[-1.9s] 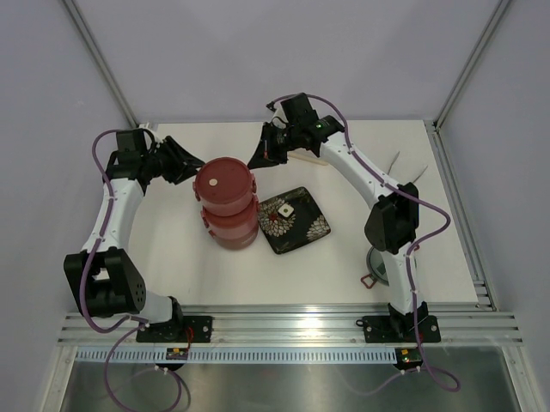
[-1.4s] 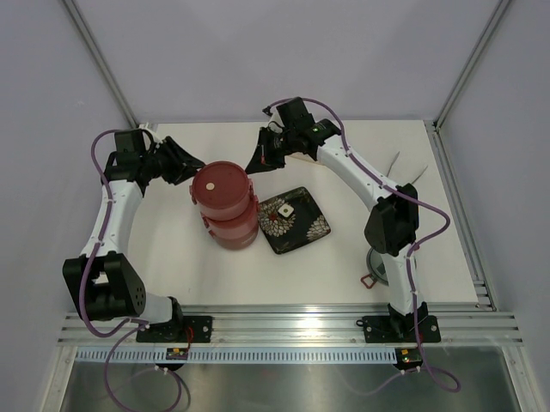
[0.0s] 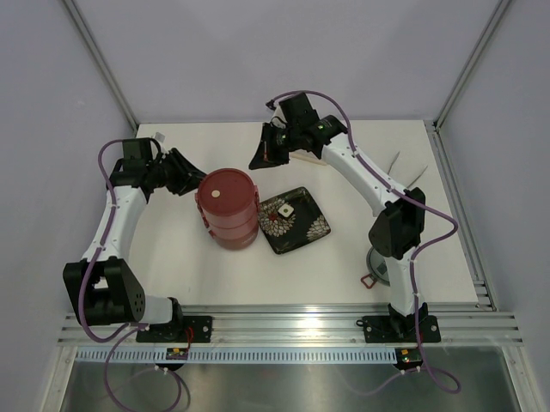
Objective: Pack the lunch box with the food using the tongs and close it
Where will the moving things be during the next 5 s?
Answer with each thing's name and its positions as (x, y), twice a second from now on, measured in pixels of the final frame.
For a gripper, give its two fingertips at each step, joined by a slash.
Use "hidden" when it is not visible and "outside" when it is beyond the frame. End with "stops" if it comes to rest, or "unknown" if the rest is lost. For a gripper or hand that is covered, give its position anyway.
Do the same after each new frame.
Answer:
grey transparent lid with red latches: (391, 264) (391, 264) (391, 264) (391, 264) (391, 264) (391, 264) (391, 264) (391, 264) (391, 264) (388, 258) (388, 196)
robot's left gripper: (203, 183)/(208, 176) (181, 161)/(192, 153) (180, 160)/(190, 153) (199, 164)/(208, 159) (226, 170)/(235, 168) (227, 177)/(236, 175) (211, 166)/(223, 164) (202, 165)/(215, 162) (203, 164)/(215, 162) (201, 164)/(213, 161) (184, 163)/(194, 157)
robot's right gripper: (251, 168)/(251, 168) (248, 158)/(248, 158) (234, 178)/(234, 178) (235, 181)/(235, 181) (296, 149)/(296, 149) (370, 202)/(388, 211) (383, 240)/(400, 257) (379, 241)/(393, 256) (382, 241)/(400, 261) (384, 255)/(389, 260) (393, 207)/(398, 210)

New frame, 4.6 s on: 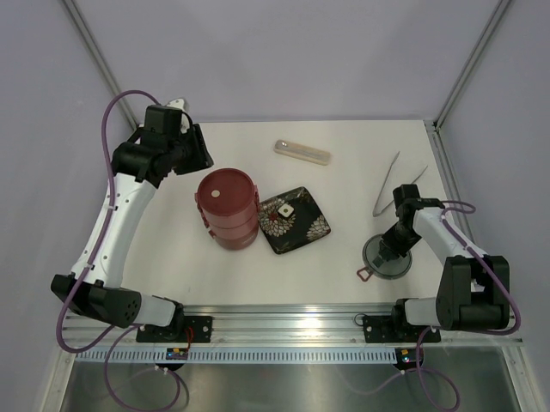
grey transparent lid with red latches: (387, 257) (388, 186) (311, 164) (260, 153) (250, 161) (235, 178) (231, 184) (231, 185) (229, 187) (227, 188) (226, 191)
robot's left gripper: (198, 164)/(211, 161) (188, 163)/(198, 157) (212, 161)/(219, 155) (211, 164)/(218, 159) (196, 148)/(206, 142) (178, 155)/(187, 148) (180, 175)/(189, 169) (202, 195)/(209, 189) (206, 194)/(212, 188) (209, 194)/(215, 188) (211, 195)/(216, 190)
robot's right gripper: (385, 255)/(388, 258) (387, 189)/(393, 193) (281, 139)/(287, 139) (267, 156)/(273, 156) (256, 165)/(261, 164) (243, 182)/(248, 180) (237, 185)/(242, 183) (233, 187)/(238, 184) (227, 185)/(232, 182) (224, 186)/(229, 183) (223, 189)/(228, 187)

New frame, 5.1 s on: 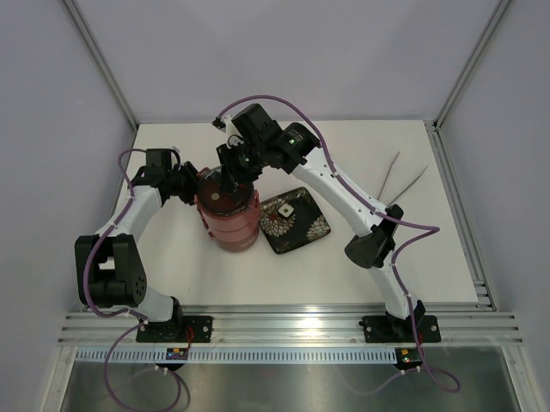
robot's left gripper: (211, 195)/(217, 190) (211, 195)/(217, 190) (211, 195)/(217, 190) (211, 195)/(217, 190) (211, 195)/(217, 190) (211, 197)/(217, 191) (209, 199)/(215, 194) (190, 180)/(196, 174) (197, 165)/(206, 155) (212, 168)/(220, 162) (211, 172)/(218, 167)
robot's right gripper: (223, 190)/(228, 188) (224, 189)/(229, 187) (224, 192)/(229, 189) (223, 195)/(228, 192) (224, 194)/(229, 191) (221, 196)/(227, 192) (218, 199)/(234, 189) (239, 203)/(261, 190) (243, 212)/(265, 196) (252, 210)/(272, 195) (252, 212)/(272, 196)

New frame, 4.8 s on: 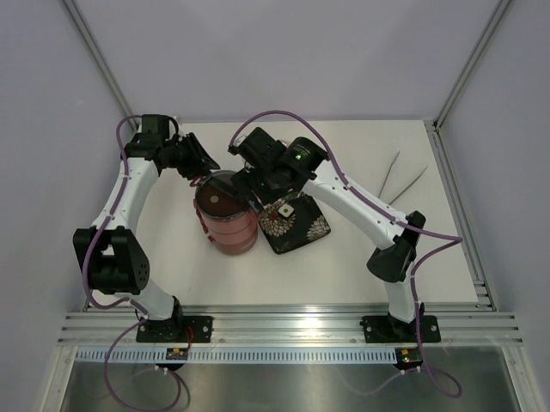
robot's left gripper: (212, 172)/(219, 166) (210, 177)/(217, 172) (209, 180)/(216, 175) (209, 180)/(216, 175) (209, 180)/(216, 175) (209, 180)/(216, 175) (209, 181)/(216, 176) (205, 182)/(213, 177) (203, 187)/(210, 182) (199, 192)/(207, 187) (197, 195)/(205, 190)
robot's right gripper: (255, 207)/(274, 193) (252, 215)/(271, 198) (253, 210)/(273, 193) (245, 217)/(264, 198) (247, 218)/(265, 200) (252, 212)/(271, 195) (255, 211)/(274, 193) (258, 206)/(277, 189) (261, 202)/(281, 186) (262, 198)/(282, 183) (262, 197)/(282, 183)

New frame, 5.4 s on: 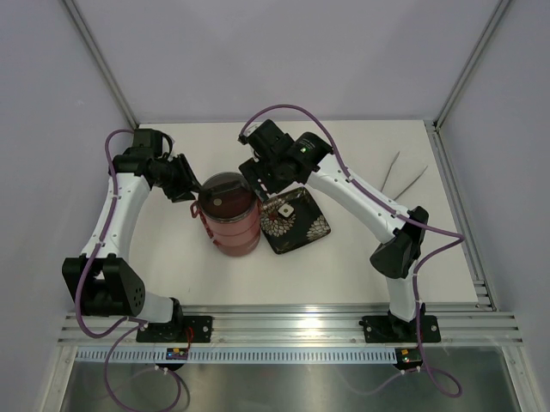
robot's left gripper: (195, 197)/(204, 191) (187, 197)/(196, 192) (172, 194)/(178, 189) (176, 204)/(176, 204) (194, 206)/(194, 206) (196, 206)/(196, 206) (187, 205)/(187, 205) (199, 212)/(199, 212) (196, 210)/(196, 210) (193, 219)/(193, 219) (199, 226)/(199, 226)
robot's right gripper: (262, 195)/(282, 181) (266, 205)/(286, 191) (277, 192)/(298, 180) (277, 176)/(298, 167) (266, 186)/(286, 177) (263, 189)/(283, 180) (284, 186)/(304, 179) (263, 193)/(282, 184) (278, 189)/(298, 183) (283, 194)/(302, 189) (275, 201)/(294, 198)

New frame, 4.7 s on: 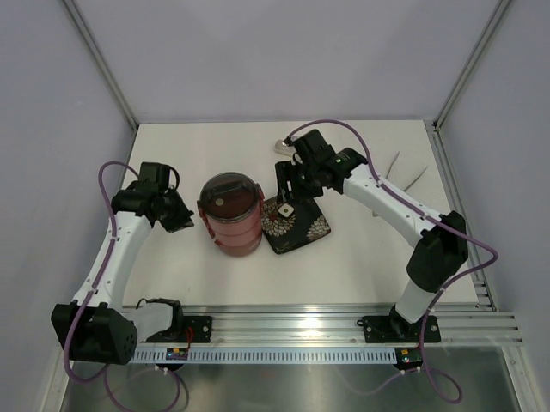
robot's left gripper: (192, 223)/(192, 223) (200, 223)/(200, 223) (201, 216)/(201, 216) (199, 206)/(199, 206) (195, 205)/(195, 205) (198, 154)/(198, 154) (217, 164)/(217, 164) (226, 177)/(226, 177) stops
robot's right gripper: (279, 201)/(298, 198) (271, 201)/(289, 198) (272, 205)/(290, 201) (272, 206)/(289, 200) (263, 208)/(280, 201) (261, 205)/(278, 198) (261, 205)/(279, 198) (262, 203)/(280, 198) (266, 203)/(284, 199) (270, 205)/(289, 202) (273, 200)/(292, 198)

